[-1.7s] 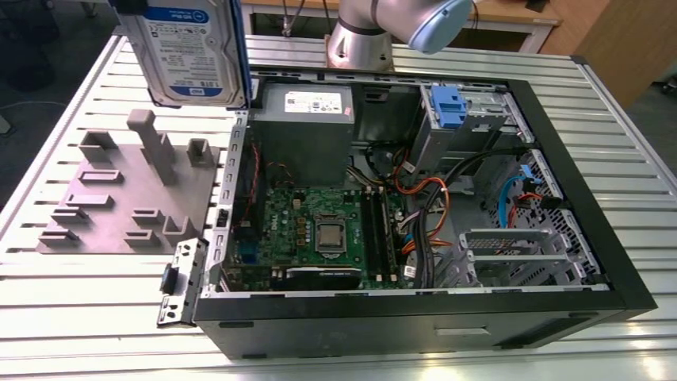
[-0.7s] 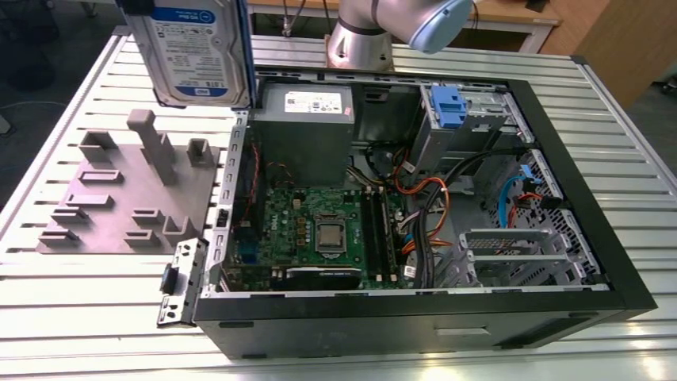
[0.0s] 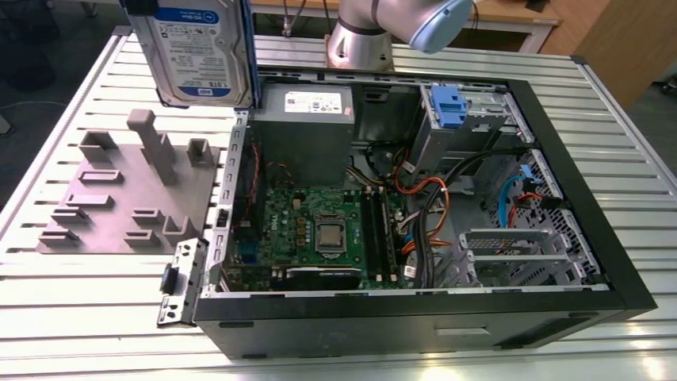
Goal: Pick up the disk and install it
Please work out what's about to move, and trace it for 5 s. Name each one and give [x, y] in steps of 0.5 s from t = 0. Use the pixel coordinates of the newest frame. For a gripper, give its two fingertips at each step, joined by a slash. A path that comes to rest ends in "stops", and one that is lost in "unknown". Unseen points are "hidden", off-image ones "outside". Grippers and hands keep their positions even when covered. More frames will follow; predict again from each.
hard disk in blue caddy: [198, 43] [200, 44] [205, 44] [210, 45] [213, 48] [217, 49] [223, 50] [228, 51] stops
gripper: outside/[148, 14] outside/[150, 14] outside/[155, 14] [172, 1]/[164, 15] [174, 4]/[166, 19] [175, 6]/[168, 21] [183, 7]/[175, 22] [190, 7]/[183, 22] stops

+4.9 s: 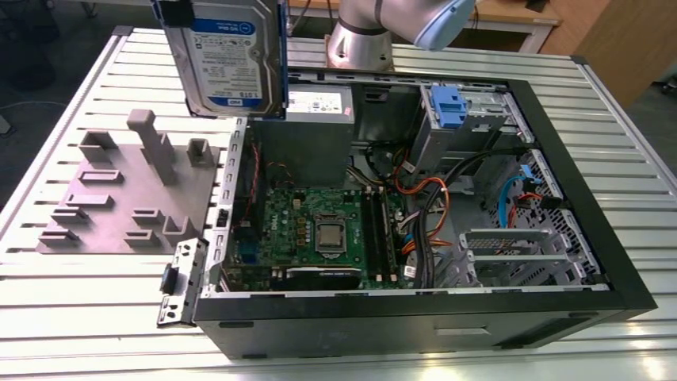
hard disk in blue caddy: [231, 54] [235, 54] [239, 54] [242, 54] [244, 54] [246, 55] [249, 55] [251, 55] [252, 55] stops
gripper: [191, 10]/[184, 25] [194, 10]/[187, 25] [200, 11]/[194, 26] [205, 11]/[199, 26] [207, 11]/[201, 26] [209, 11]/[203, 26] [211, 11]/[205, 26] [214, 11]/[208, 27] [215, 12]/[209, 27] stops

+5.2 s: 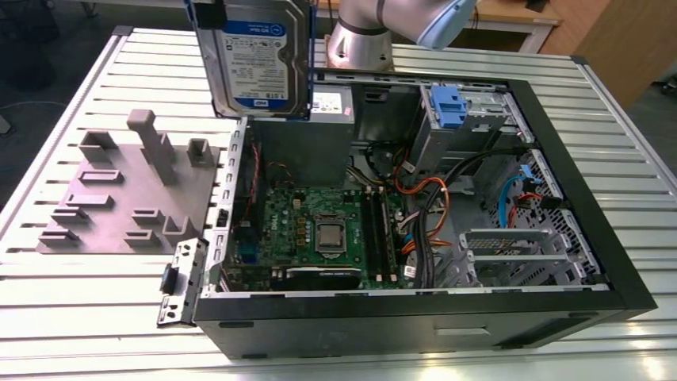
hard disk in blue caddy: [258, 55] [259, 59] [264, 60] [271, 60] [277, 60] [281, 61] [285, 61] [288, 61] [291, 61] stops
gripper: [221, 12]/[216, 27] [222, 16]/[217, 31] [227, 17]/[222, 32] [235, 17]/[231, 33] [242, 18]/[238, 33] [248, 18]/[244, 34] [250, 18]/[246, 34] [254, 18]/[250, 34] [256, 18]/[253, 34] stops

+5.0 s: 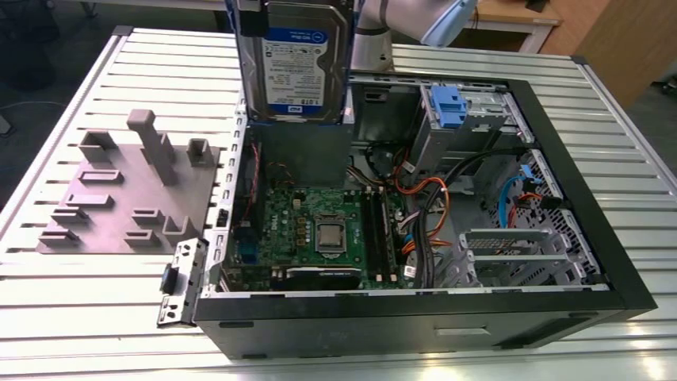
hard disk in blue caddy: [295, 61] [297, 62] [299, 62] [302, 62] [306, 62] [309, 62] [313, 63] [316, 63] [320, 63] stops
gripper: [261, 19]/[258, 34] [263, 19]/[260, 34] [265, 19]/[262, 35] [267, 19]/[264, 35] [268, 19]/[265, 35] [272, 19]/[269, 35] [281, 20]/[279, 36] [288, 20]/[286, 36] stops

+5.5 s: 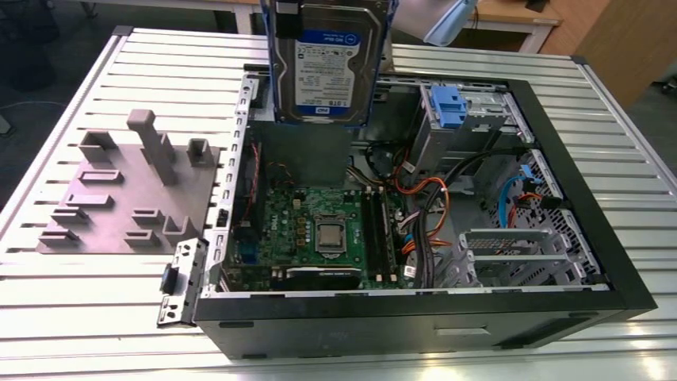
hard disk in blue caddy: [326, 64] [329, 66] [332, 67] [335, 67] [338, 67] [343, 69] [348, 70] [355, 71] [362, 72] [369, 73] [371, 74]
gripper: [293, 22]/[292, 37] [296, 23]/[294, 39] [300, 24]/[299, 39] [303, 24]/[302, 40] [304, 24]/[303, 40] [311, 25]/[310, 41] [317, 27]/[317, 43] [323, 29]/[323, 45] [331, 30]/[332, 46] [335, 30]/[335, 46] [339, 31]/[340, 47]

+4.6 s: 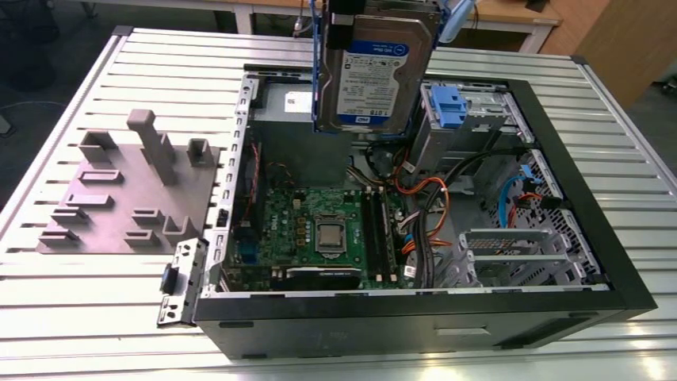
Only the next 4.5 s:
hard disk in blue caddy: [370, 73] [371, 75] [371, 76] [372, 78] [372, 80] [372, 81] [372, 81] [373, 82] stops
gripper: [338, 31]/[339, 47] [339, 31]/[340, 47] [339, 32]/[340, 48] [340, 35]/[340, 51] [340, 37]/[341, 54] [340, 38]/[341, 55] [340, 39]/[341, 56] [340, 40]/[341, 57] [342, 41]/[343, 58] [343, 45]/[343, 62]

